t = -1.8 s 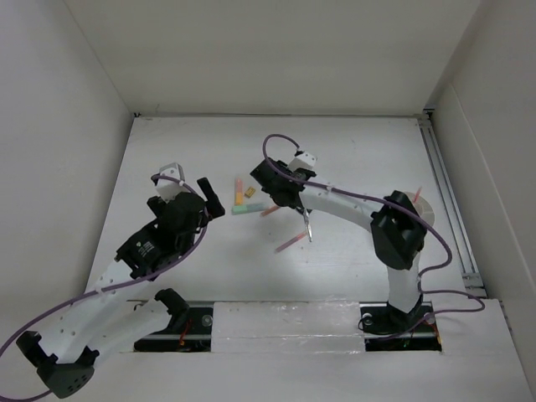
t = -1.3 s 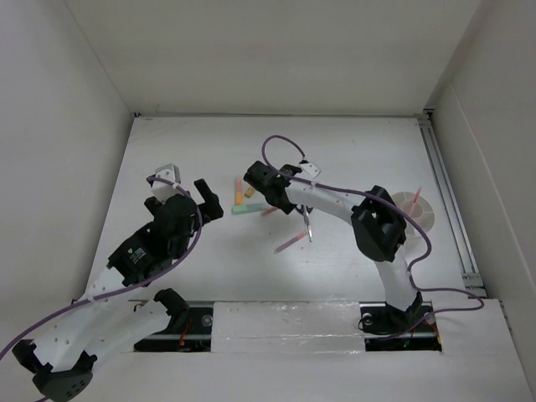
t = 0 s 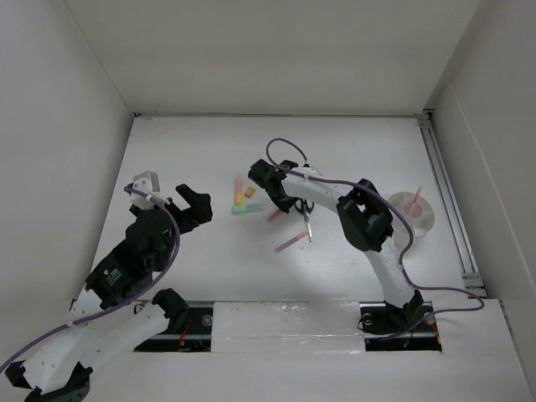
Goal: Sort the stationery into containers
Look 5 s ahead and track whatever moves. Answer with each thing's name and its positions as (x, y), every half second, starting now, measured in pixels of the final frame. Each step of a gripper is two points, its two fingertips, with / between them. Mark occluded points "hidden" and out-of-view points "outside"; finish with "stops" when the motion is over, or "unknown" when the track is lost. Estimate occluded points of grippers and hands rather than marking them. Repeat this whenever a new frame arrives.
orange pen: (281, 209) (278, 200) (340, 187) (426, 175) hidden hidden hidden hidden hidden hidden hidden
robot's left gripper: (177, 205)/(208, 194) (177, 205)/(208, 194) (178, 204)/(210, 195) (190, 203)/(222, 196) (188, 202)/(219, 196) (187, 201)/(218, 195) (186, 201)/(217, 195) (187, 201)/(218, 196) stops
robot's right gripper: (286, 204)/(289, 206) (283, 202)/(285, 204) (317, 169)/(320, 170) (435, 164)/(438, 166) (442, 175)/(444, 177) (443, 190)/(445, 192) (440, 202)/(442, 204) (446, 201)/(448, 204) (446, 192)/(447, 194) (439, 191)/(441, 193) (430, 197)/(431, 200)

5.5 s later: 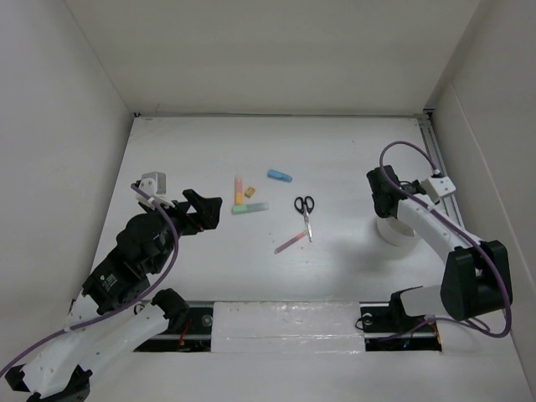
pink and purple pen: (291, 243) (291, 243) (291, 243) hidden hidden (291, 243) (291, 243) (290, 241) (277, 220) (353, 194) hidden
robot's left gripper: (190, 201)/(220, 198) (190, 201)/(220, 198) (183, 203)/(214, 195) (179, 205)/(210, 195) (179, 205)/(210, 195) (173, 206)/(204, 195) stops
robot's right gripper: (426, 205)/(429, 209) (422, 194)/(429, 206) (367, 172)/(390, 191) (272, 212)/(290, 224) (286, 213)/(301, 227) (286, 225)/(298, 237) (292, 229)/(300, 238) (295, 235)/(297, 237) (276, 221)/(278, 222) (342, 180)/(344, 181) (435, 194)/(436, 196)

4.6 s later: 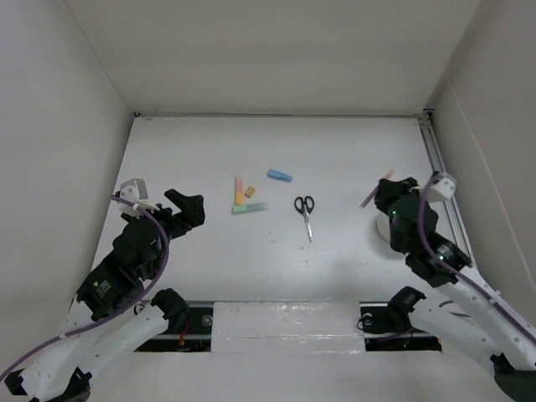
robot's right gripper: (382, 180)/(384, 181) (441, 196)/(442, 198) (448, 190)/(450, 193) (445, 182)/(446, 185) (439, 188)/(440, 190) (430, 199)/(431, 201) (431, 202)/(432, 204) (431, 194)/(432, 197) (426, 194)/(429, 198) (421, 188)/(429, 198) (386, 158)/(415, 177)

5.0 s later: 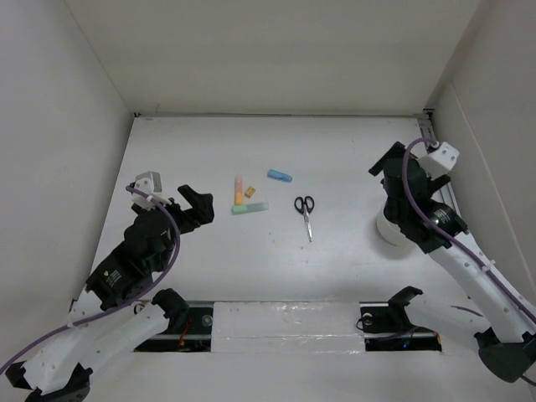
black-handled scissors: (307, 215) (307, 215) (307, 215) (307, 215) (307, 215) (307, 215) (307, 215) (307, 215) (307, 215) (311, 205) (355, 163)
robot's left gripper: (179, 203)/(211, 194) (192, 206)/(225, 198) (212, 208)/(244, 206) (218, 209)/(250, 210) (216, 208)/(248, 208) (215, 207)/(247, 207) stops
robot's right gripper: (386, 158)/(415, 177) (315, 181)/(344, 181) (314, 181)/(337, 182) (317, 185)/(334, 185) (314, 196)/(327, 196) (310, 195)/(321, 195) (309, 198)/(319, 197) (313, 201)/(319, 201) (312, 200)/(315, 200) (315, 199)/(315, 199) (397, 154)/(397, 154)

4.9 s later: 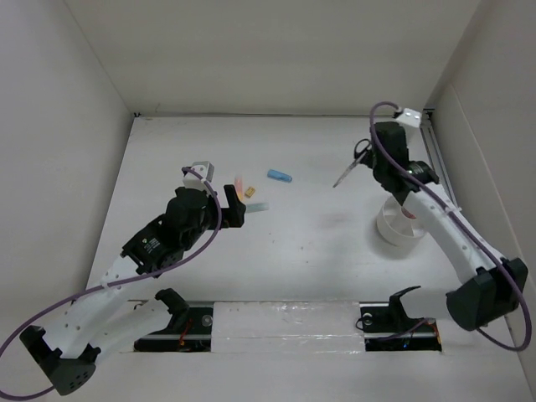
black-handled scissors: (355, 163) hidden hidden hidden (452, 191) (453, 191) (453, 186) (442, 189) (440, 191) (437, 192) (434, 193)
robot's right gripper: (379, 154)/(379, 154) (467, 166)/(467, 166) (463, 164)/(463, 164) (486, 190)/(486, 190) (480, 203)/(480, 203) (481, 203)/(481, 203) (480, 194)/(480, 194) (466, 198)/(466, 198) (462, 202)/(462, 202) (457, 205)/(457, 205) (452, 205)/(452, 205)

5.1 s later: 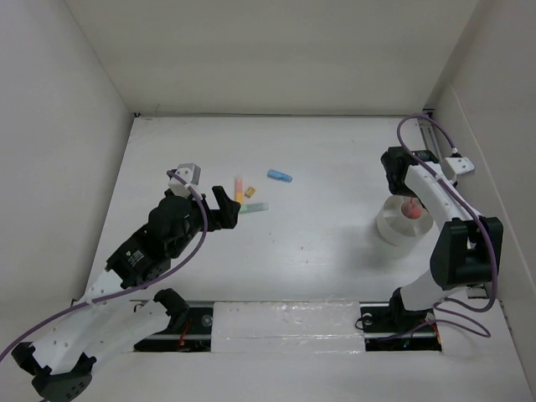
black-handled scissors: (433, 193) (430, 193) (428, 194) (426, 196) hidden hidden hidden (432, 207) hidden hidden hidden
robot's left gripper: (207, 203)/(238, 203) (206, 203)/(237, 203) (206, 203)/(237, 203) (205, 203)/(237, 202) (204, 203)/(236, 201) (213, 204)/(244, 195) (248, 212)/(266, 187) (242, 217)/(252, 191) (242, 220)/(249, 199) (240, 219)/(244, 207) (246, 212)/(246, 211)
robot's right gripper: (451, 204)/(451, 204) (448, 203)/(448, 203) (444, 202)/(446, 204) (440, 201)/(443, 206) (412, 147)/(439, 171) (336, 160)/(371, 161) (340, 167)/(373, 166) (329, 181)/(360, 176) (324, 184)/(354, 177) (325, 187)/(354, 179) (327, 187)/(357, 179)

